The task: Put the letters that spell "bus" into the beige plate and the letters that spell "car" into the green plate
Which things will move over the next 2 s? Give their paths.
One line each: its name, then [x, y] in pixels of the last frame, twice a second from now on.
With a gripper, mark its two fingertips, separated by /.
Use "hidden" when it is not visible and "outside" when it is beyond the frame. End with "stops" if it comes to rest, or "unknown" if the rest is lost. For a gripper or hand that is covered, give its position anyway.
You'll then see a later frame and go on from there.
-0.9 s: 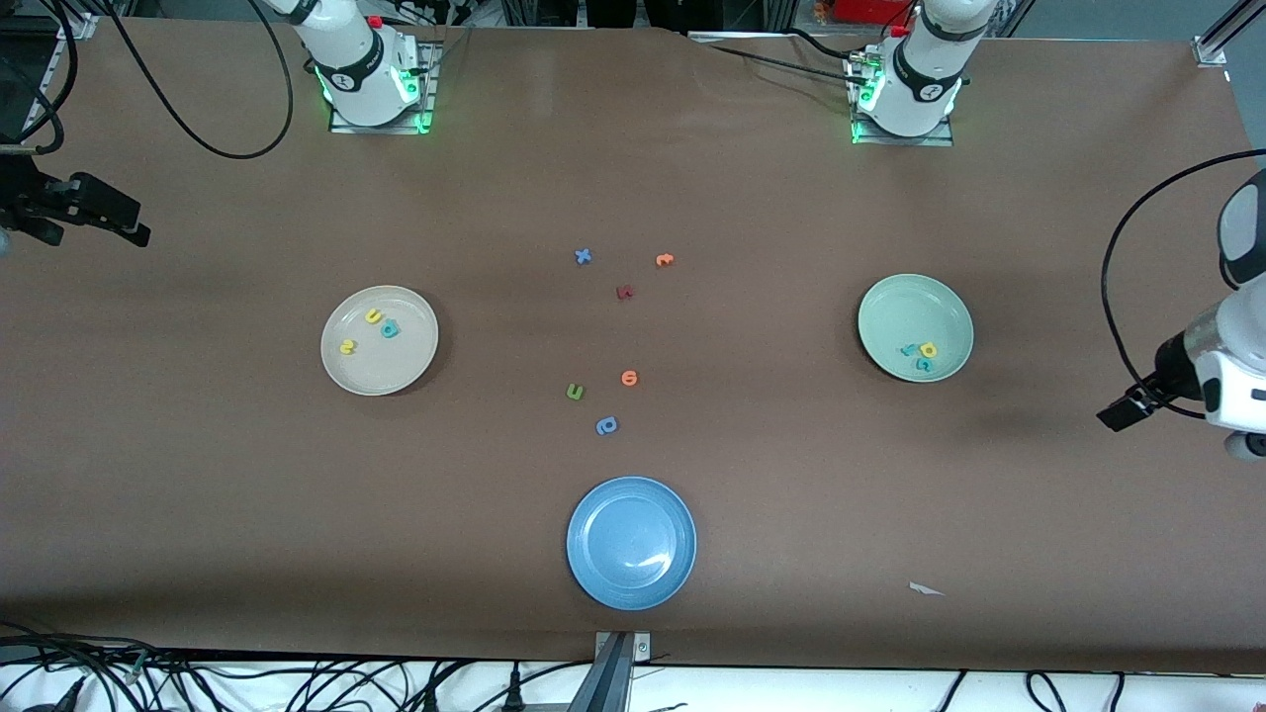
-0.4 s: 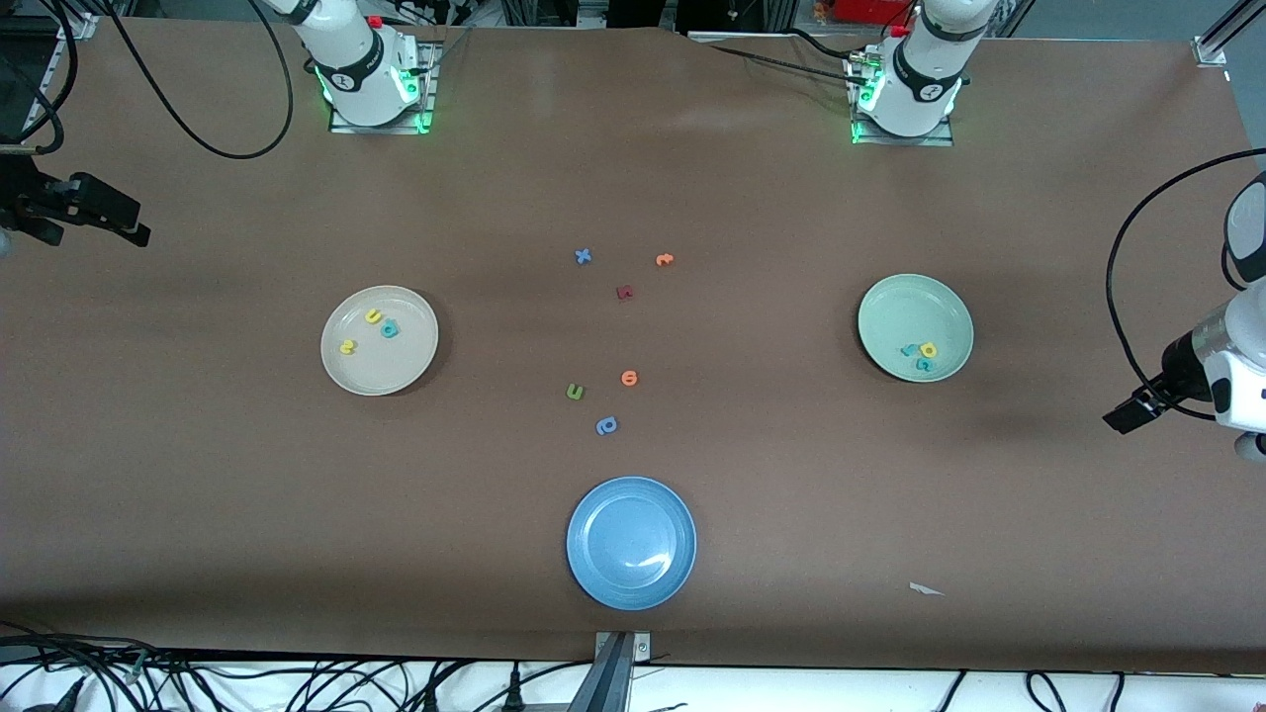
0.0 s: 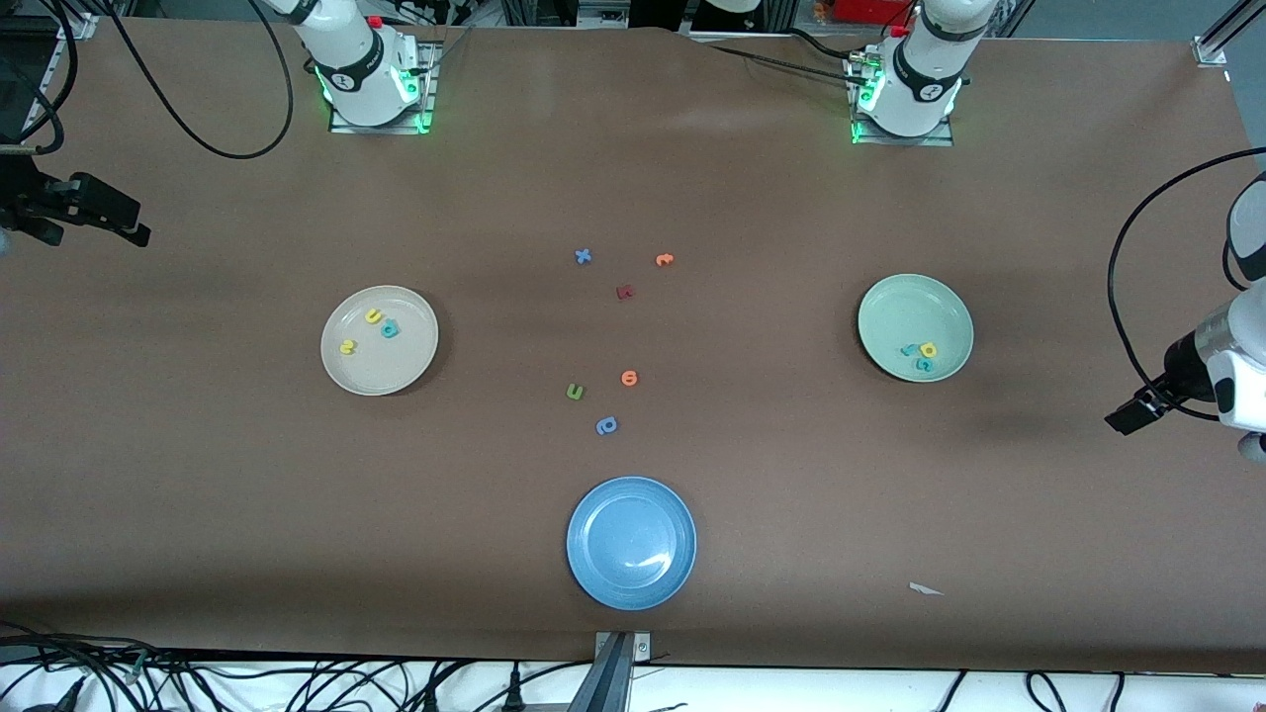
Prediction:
robot's left gripper: [1111, 421]/[1163, 382] [1128, 415]/[1192, 383] [1118, 390]/[1190, 369] [1107, 360]/[1180, 341] [1090, 328]/[1163, 312]

